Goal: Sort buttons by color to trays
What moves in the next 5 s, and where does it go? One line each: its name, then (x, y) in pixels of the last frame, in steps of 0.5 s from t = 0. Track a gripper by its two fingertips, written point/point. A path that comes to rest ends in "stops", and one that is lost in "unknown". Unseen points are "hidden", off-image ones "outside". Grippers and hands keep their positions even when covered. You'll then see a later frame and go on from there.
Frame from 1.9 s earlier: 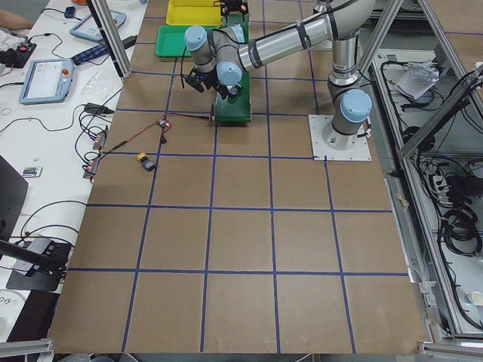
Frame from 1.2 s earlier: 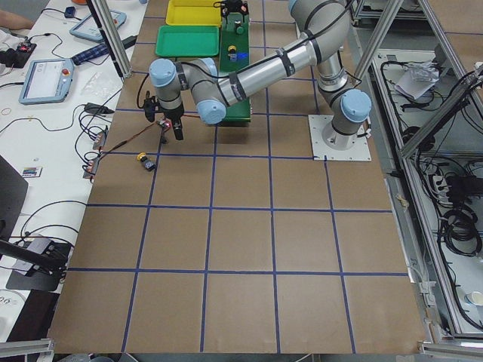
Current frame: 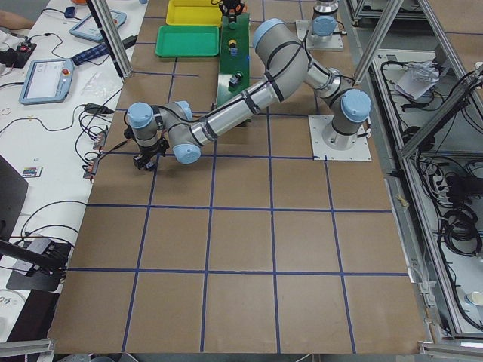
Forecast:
yellow push button: (146, 161) (146, 162) (147, 163) hidden hidden hidden hidden (226, 91) stops
yellow push button: (232, 47) (232, 45) (232, 43) (232, 41) (232, 39) (233, 36) (233, 34) (233, 32) hidden hidden hidden
green push button: (235, 79) (235, 77) (235, 74) (235, 72) (235, 69) hidden hidden hidden hidden (236, 57) (236, 54)
green push button: (232, 22) (218, 26) (203, 31) (200, 32) stops
robot's left gripper: (147, 169)/(164, 156) (142, 170)/(159, 158) (144, 170)/(160, 157) (148, 168)/(157, 160) (152, 157)/(160, 153) (184, 133)/(192, 130) (212, 105)/(221, 102) (222, 96)/(230, 95) (222, 96)/(236, 94) (211, 73)/(230, 70) (209, 60)/(227, 50)
robot's right gripper: (237, 23)/(231, 24) (219, 17)/(213, 17) (205, 31)/(198, 31) (212, 24)/(197, 24) (230, 21)/(215, 21) (241, 23)/(225, 24) (243, 22)/(228, 23) (243, 23)/(227, 24) (243, 27)/(228, 28) (242, 29)/(228, 30) (236, 29)/(229, 29)

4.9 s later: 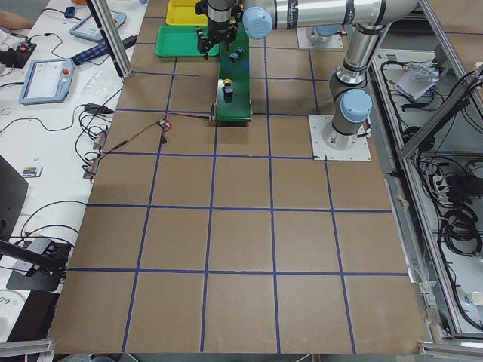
yellow push button: (227, 90) (228, 87) (228, 83) (228, 80) (228, 77) (228, 74) (229, 70) (229, 67) (229, 64) (229, 61) (229, 59)
green push button: (236, 54) (236, 52) (236, 50) (236, 47) (237, 45) (237, 42) (237, 39) (237, 37) (237, 35) (237, 33) (237, 31)
robot's left gripper: (207, 59)/(226, 51) (219, 64)/(229, 50) (228, 66)/(231, 51) (227, 68)/(229, 53) (226, 66)/(228, 52) (230, 66)/(230, 52) (227, 66)/(226, 52) (225, 66)/(224, 51) (224, 60)/(224, 44) stops
robot's right gripper: (237, 29)/(230, 30) (219, 21)/(212, 21) (207, 19)/(200, 19) (214, 14)/(199, 13) (236, 14)/(220, 14) (248, 20)/(233, 19) (248, 24)/(233, 22) stops

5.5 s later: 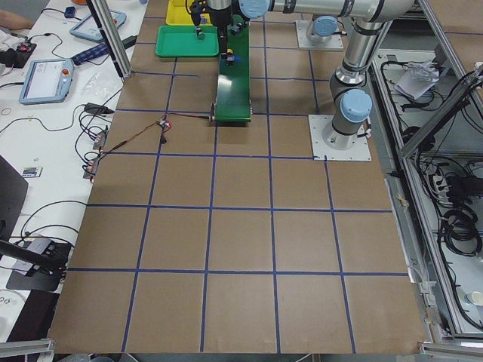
yellow push button: (229, 57) (230, 54) (230, 52) (230, 49) (230, 47) (230, 45) (230, 43) (231, 40) (231, 38) (231, 36) (231, 34)
green push button: (237, 29) (225, 28) (214, 28) (202, 28) (210, 35) stops
robot's right gripper: (247, 28)/(233, 26) (242, 28)/(236, 27) (225, 20)/(219, 20) (206, 25)/(200, 25) (211, 22)/(198, 23) (231, 16)/(216, 19) (241, 20)/(226, 22) (240, 20)/(225, 21) (240, 20)/(225, 22) stops

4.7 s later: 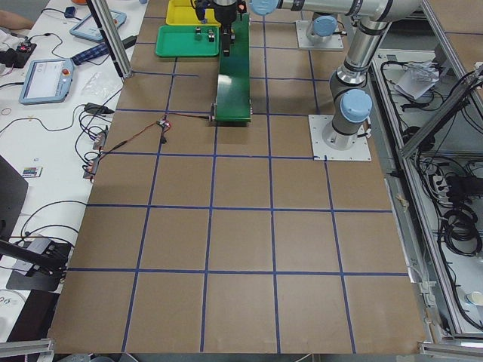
robot's right gripper: (241, 22)/(226, 23) (241, 25)/(226, 26) (240, 26)/(224, 27) (239, 28)/(224, 28) (235, 29)/(227, 30) (224, 24)/(218, 24) (209, 17)/(204, 16) (210, 13)/(203, 12) (217, 2)/outside outside outside

